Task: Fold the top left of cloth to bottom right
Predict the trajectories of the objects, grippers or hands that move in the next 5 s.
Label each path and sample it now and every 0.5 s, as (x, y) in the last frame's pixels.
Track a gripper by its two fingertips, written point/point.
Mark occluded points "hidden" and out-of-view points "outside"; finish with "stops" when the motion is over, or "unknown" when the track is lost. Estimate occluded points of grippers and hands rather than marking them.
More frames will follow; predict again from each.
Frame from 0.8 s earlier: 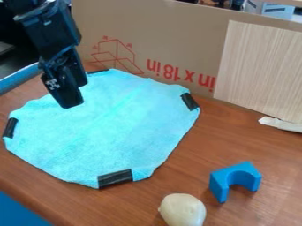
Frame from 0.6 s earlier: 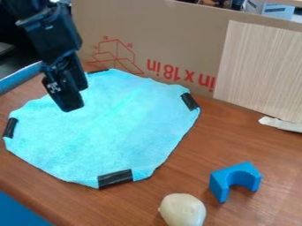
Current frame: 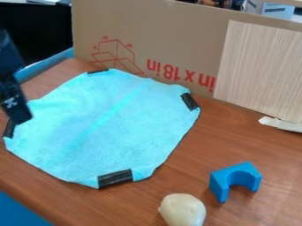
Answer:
turquoise cloth with black tape: (102, 126) (102, 126) (102, 126) (102, 126) (102, 126) (105, 126) (107, 126) (111, 125) (123, 125) (134, 124) (152, 117)
black robot gripper: (25, 121)/(23, 102) (3, 136)/(1, 119) (5, 139)/(4, 124) (8, 141)/(7, 129) (10, 144)/(10, 134) (22, 134)/(24, 124) (33, 123)/(38, 114) (52, 114)/(59, 106) (102, 107)/(107, 103) (140, 106)/(145, 104) (172, 98)/(178, 99)

